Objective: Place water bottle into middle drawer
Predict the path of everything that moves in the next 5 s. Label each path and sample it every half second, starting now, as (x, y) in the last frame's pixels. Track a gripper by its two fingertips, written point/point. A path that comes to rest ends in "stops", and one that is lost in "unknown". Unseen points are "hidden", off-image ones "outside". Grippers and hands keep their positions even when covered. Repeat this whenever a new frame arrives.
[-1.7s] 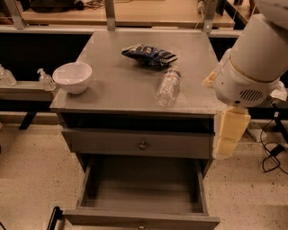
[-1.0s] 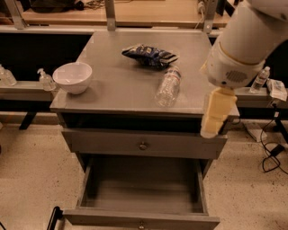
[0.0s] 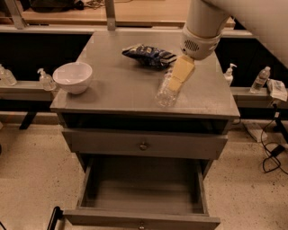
clear plastic water bottle: (169, 86) (169, 86) (169, 86) (169, 86) (169, 86) (170, 86) (171, 83) (174, 78) (175, 73) (171, 72) (164, 76)
robot gripper with yellow fingers: (171, 92)/(204, 56) (160, 88)/(205, 64) (151, 86)/(201, 74) (148, 87)/(194, 83) (154, 93)/(184, 92) (158, 93)/(181, 90) (159, 92)/(180, 88) (163, 90)/(184, 82) (166, 85)/(184, 76) (161, 85)/(178, 74) (155, 89)/(171, 76)

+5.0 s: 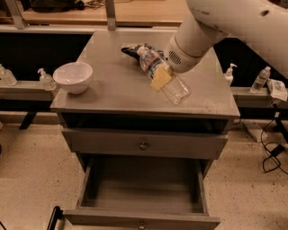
clear plastic water bottle: (164, 76) (168, 91) (166, 96) (173, 118) (175, 128) (170, 137) (162, 162) (156, 182) (152, 183) (148, 184) (147, 188)
robot gripper with yellow fingers: (155, 89)/(171, 76) (162, 105)/(174, 89) (161, 111)/(172, 93) (173, 133)/(174, 109) (176, 141)/(173, 116) (171, 150)/(169, 125) (162, 177)/(161, 152) (155, 196)/(154, 172) (150, 197)/(150, 174) (146, 198)/(147, 176) (145, 201)/(146, 180)

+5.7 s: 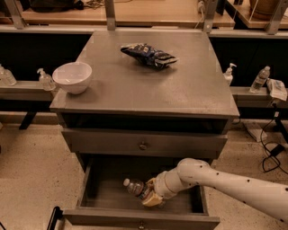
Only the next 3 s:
clear plastic water bottle: (145, 193) (143, 194) (140, 193) (137, 192) stops
robot gripper with yellow fingers: (144, 204)/(145, 185) (142, 206)/(144, 185) (144, 212)/(145, 180) (145, 217)/(145, 177) (144, 211)/(144, 180) (150, 211)/(149, 175) (175, 213)/(171, 164)

